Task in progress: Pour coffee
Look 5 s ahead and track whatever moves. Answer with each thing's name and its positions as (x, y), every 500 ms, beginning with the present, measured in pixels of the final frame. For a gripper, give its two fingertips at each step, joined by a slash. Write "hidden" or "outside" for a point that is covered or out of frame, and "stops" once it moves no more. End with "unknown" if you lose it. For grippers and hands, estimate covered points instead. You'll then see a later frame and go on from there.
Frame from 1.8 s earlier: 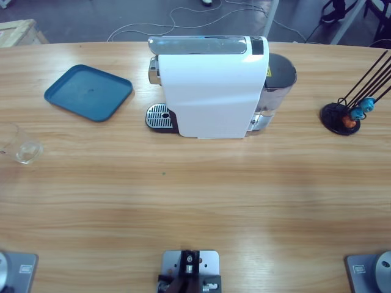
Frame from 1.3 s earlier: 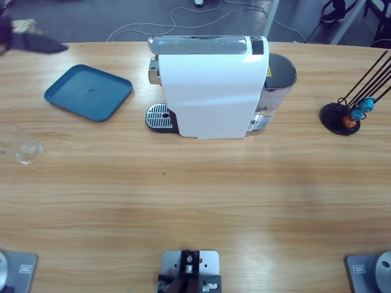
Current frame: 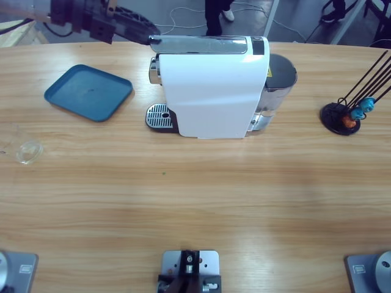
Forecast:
chrome coffee machine lever: (198, 45) (247, 11) (243, 11) stops
blue coffee capsule: (367, 104) (367, 104) (367, 104) (367, 104) (367, 104) (366, 104) (365, 103) (370, 98) hidden (335, 6) hidden
left gripper: (161, 42)/(161, 32) outside (55, 79)/(43, 60) (29, 185)/(6, 139) (16, 176)/(0, 134) (13, 170)/(0, 130) (13, 170)/(0, 130) (13, 170)/(0, 130) (14, 171)/(0, 130) (26, 168)/(4, 129) (35, 157)/(7, 123)
right gripper: outside outside outside (371, 114)/(376, 110) (351, 111)/(356, 108) (351, 110)/(361, 104) (355, 106)/(364, 98) (361, 103)/(370, 95) outside (324, 26)/(342, 6) outside

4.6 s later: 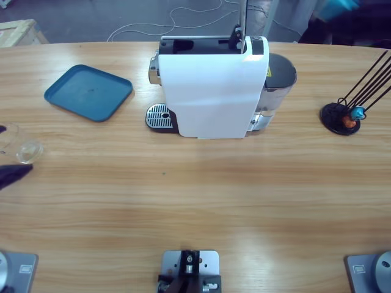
chrome coffee machine lever: (243, 11) (243, 11) (243, 11) (243, 11) (243, 11) (243, 11) (243, 11) (243, 11) (226, 11) (199, 35) (196, 43)
blue coffee capsule: (335, 6) hidden (165, 29) (172, 36) (180, 38) hidden hidden hidden hidden hidden hidden
left gripper: (34, 165)/(7, 128) (36, 157)/(7, 123) (40, 158)/(11, 125) (42, 159)/(13, 125) (42, 159)/(13, 125) (42, 159)/(13, 125) (43, 161)/(16, 127) (43, 162)/(17, 127) (45, 163)/(19, 128) (46, 163)/(20, 128) (42, 156)/(15, 126)
right gripper: (324, 26)/(342, 6) outside (170, 42)/(172, 19) (176, 47)/(178, 28) (183, 49)/(186, 29) (176, 56)/(188, 24) (262, 35)/(284, 8) outside outside (159, 31)/(159, 21) (163, 40)/(163, 30)

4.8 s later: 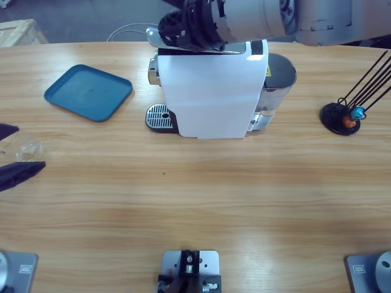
clear glass cup: (16, 144) (16, 144) (16, 144) (16, 144) (16, 144) (16, 144) (16, 144) (16, 144) (16, 144) (32, 134) (77, 112)
left gripper: (46, 163)/(20, 128) (38, 149)/(10, 123) (7, 125)/(0, 109) (7, 118)/(0, 104) (16, 124)/(0, 108) (25, 128)/(0, 111) (31, 130)/(0, 113) (29, 128)/(0, 114) (29, 128)/(0, 115) (46, 120)/(19, 109) (91, 104)/(70, 91)
right gripper: (159, 35)/(159, 26) (166, 45)/(167, 36) (250, 74)/(287, 52) (291, 101)/(331, 75) (278, 114)/(317, 92) (262, 120)/(301, 100) (243, 118)/(283, 100) (236, 119)/(275, 103) (235, 117)/(273, 104) (237, 119)/(275, 107) (247, 126)/(285, 112)

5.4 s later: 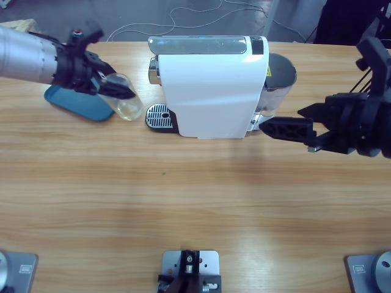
clear glass cup: (122, 97) (143, 103) (152, 104) stops
left gripper: (136, 95)/(119, 76) (155, 103)/(142, 80) (166, 104)/(152, 79) (167, 105)/(154, 76) (157, 111)/(142, 80) (129, 126)/(108, 95) (116, 133)/(93, 103) (109, 137)/(84, 109) (111, 137)/(85, 110) (113, 137)/(87, 110) (115, 137)/(89, 110)
right gripper: (258, 126)/(297, 112) (257, 116)/(297, 104) (256, 114)/(296, 101) (255, 117)/(294, 103) (254, 117)/(294, 103) (285, 73)/(320, 53) outside outside outside outside (260, 30)/(263, 25)

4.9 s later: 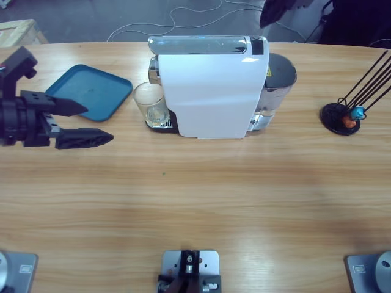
left gripper: (114, 137)/(89, 110) (116, 137)/(90, 111) (117, 137)/(92, 111) (118, 138)/(93, 112) (119, 140)/(94, 113) (120, 141)/(95, 113) (119, 140)/(94, 112) (118, 139)/(93, 111) (117, 139)/(92, 111) (106, 144)/(81, 114) (101, 152)/(77, 121)
right gripper: (260, 28)/(263, 23) (258, 35)/(261, 30) (256, 38)/(259, 33) (253, 29)/(270, 24) (249, 7)/(299, 0) (244, 22)/(295, 11) (248, 29)/(299, 19) (263, 35)/(312, 23) (285, 39)/(332, 24) (312, 88)/(353, 70) (323, 118)/(364, 103)

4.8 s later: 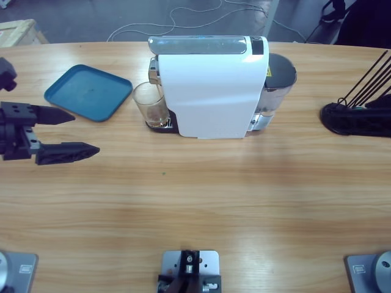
clear glass cup: (152, 104) (152, 104) (152, 104) (152, 104) (152, 104) (152, 104) (152, 104) (152, 104) (152, 104) (127, 96) (95, 85)
left gripper: (100, 150)/(76, 118) (103, 156)/(79, 124) (104, 154)/(83, 118) (105, 152)/(87, 113) (125, 134)/(111, 97) (143, 121)/(131, 88) (151, 115)/(140, 84) (157, 113)/(145, 82) (161, 110)/(149, 80) (137, 97)/(124, 74) (107, 83)/(91, 67)
right gripper: (324, 119)/(365, 104) (323, 117)/(364, 101) (322, 121)/(361, 102) (321, 126)/(359, 102) (324, 137)/(362, 109) (319, 139)/(356, 111) (316, 139)/(353, 112) (316, 140)/(353, 112) (316, 140)/(353, 112) (323, 137)/(360, 109) (331, 133)/(369, 106)

